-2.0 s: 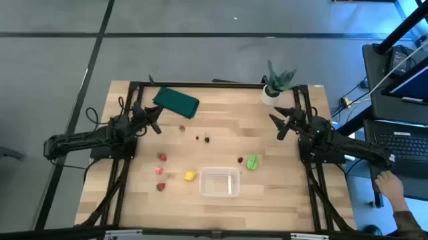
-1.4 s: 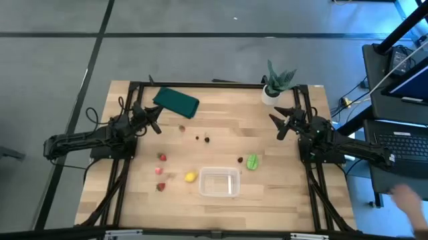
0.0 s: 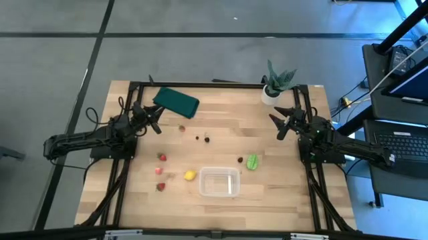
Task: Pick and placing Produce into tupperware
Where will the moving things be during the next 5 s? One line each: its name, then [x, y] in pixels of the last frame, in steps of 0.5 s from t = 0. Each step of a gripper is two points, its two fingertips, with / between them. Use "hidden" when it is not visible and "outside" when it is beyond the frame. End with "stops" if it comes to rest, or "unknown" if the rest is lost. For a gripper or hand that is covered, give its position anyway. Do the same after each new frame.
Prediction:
robot's left gripper: [163, 105]/[165, 108] [163, 105]/[165, 108] [163, 105]/[165, 108] [163, 105]/[165, 107] [163, 104]/[165, 107] [161, 101]/[167, 108] [164, 100]/[169, 108] [181, 107]/[184, 117] [185, 114]/[184, 125] [185, 121]/[182, 130] [184, 127]/[181, 135]

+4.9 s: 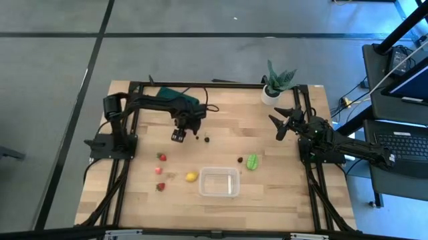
robot's left gripper: [185, 126]/[182, 135] [184, 127]/[181, 136] [183, 129]/[182, 133] [184, 127]/[183, 132] [184, 127]/[184, 131] [201, 124]/[201, 128] [224, 145]/[224, 150] [219, 172]/[218, 177] [212, 174]/[211, 178] [211, 172]/[211, 178] [216, 173]/[213, 185]

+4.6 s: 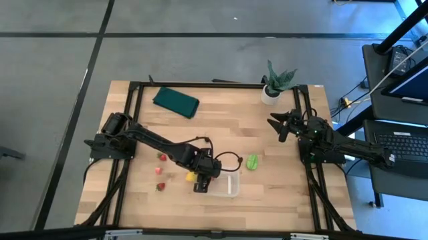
robot's left gripper: [211, 171]/[211, 178] [216, 169]/[214, 182] [210, 142]/[209, 155] [201, 122]/[202, 133] [198, 127]/[197, 137] [202, 131]/[201, 141] [199, 134]/[198, 142] [199, 134]/[199, 141] [199, 136]/[198, 142] stops

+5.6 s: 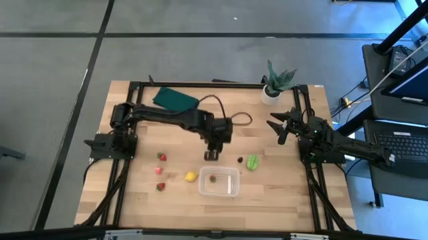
robot's left gripper: [221, 147]/[221, 149] [219, 169]/[218, 172] [218, 172]/[217, 176] [219, 170]/[217, 177] [222, 150]/[220, 158] [213, 136]/[213, 143] [213, 127]/[213, 135] [211, 124]/[211, 135] [212, 124]/[210, 136] [207, 128]/[205, 138] [210, 134]/[208, 143]

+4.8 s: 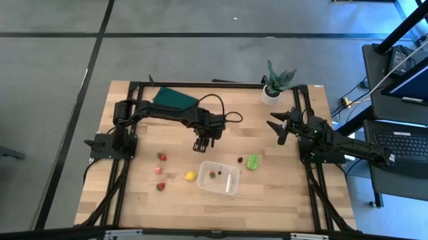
robot's left gripper: [209, 133]/[207, 142] [210, 135]/[207, 144] [209, 135]/[207, 144] [209, 136]/[207, 145] [209, 136]/[207, 145] [208, 140]/[206, 146] [207, 141]/[206, 145] [207, 140]/[207, 144] [212, 135]/[211, 139] [221, 154]/[219, 159] [216, 173]/[215, 178]

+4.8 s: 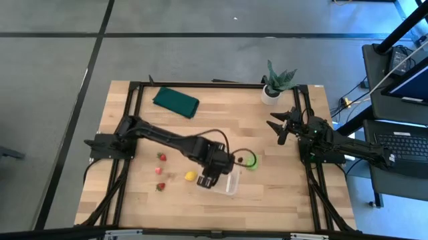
robot's left gripper: [218, 167]/[216, 173] [218, 170]/[217, 177] [221, 165]/[219, 170] [226, 131]/[226, 137] [211, 117]/[212, 121] [201, 120]/[202, 123] [199, 121]/[200, 123] [196, 119]/[196, 119] stops
robot's right gripper: [267, 121]/[270, 114] [267, 123]/[270, 115] [266, 123]/[270, 115] [270, 128]/[270, 118] [274, 130]/[274, 119] [265, 137]/[263, 126] [257, 141]/[254, 129] [255, 146]/[252, 129] [260, 149]/[256, 132] [254, 153]/[250, 136] [253, 154]/[248, 137]

